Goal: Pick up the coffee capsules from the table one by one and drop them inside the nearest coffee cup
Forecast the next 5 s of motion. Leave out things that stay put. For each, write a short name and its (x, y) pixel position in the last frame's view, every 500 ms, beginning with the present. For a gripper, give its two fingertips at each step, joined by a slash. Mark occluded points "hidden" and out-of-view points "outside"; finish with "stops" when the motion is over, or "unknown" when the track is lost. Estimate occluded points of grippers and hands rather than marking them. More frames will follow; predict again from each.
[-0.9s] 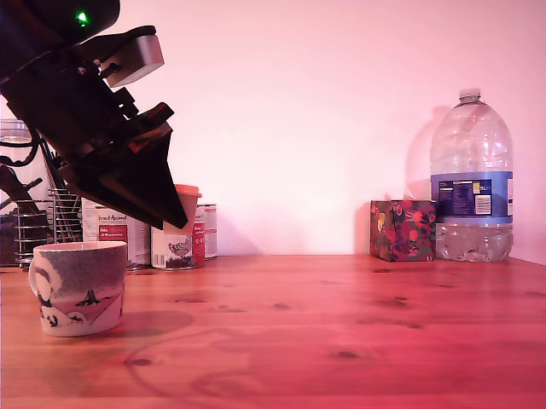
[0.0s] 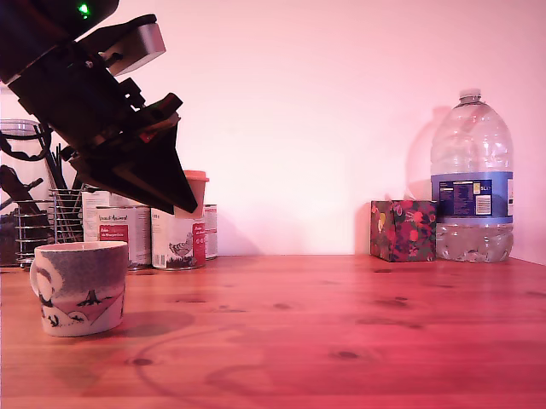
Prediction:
pink coffee capsule: (189, 193) (140, 186) (90, 179) (41, 172) (58, 216) (89, 199) (79, 223) hidden hidden hidden hidden
gripper: (176, 211)/(191, 209) (143, 189)/(158, 186) (39, 187)/(58, 184) (15, 183)/(36, 179) (36, 218)/(56, 215) (72, 216)/(91, 214) (62, 239)/(81, 238) (59, 241)/(78, 240) (44, 238)/(96, 234) (56, 201)/(86, 198) (34, 154)/(36, 154)

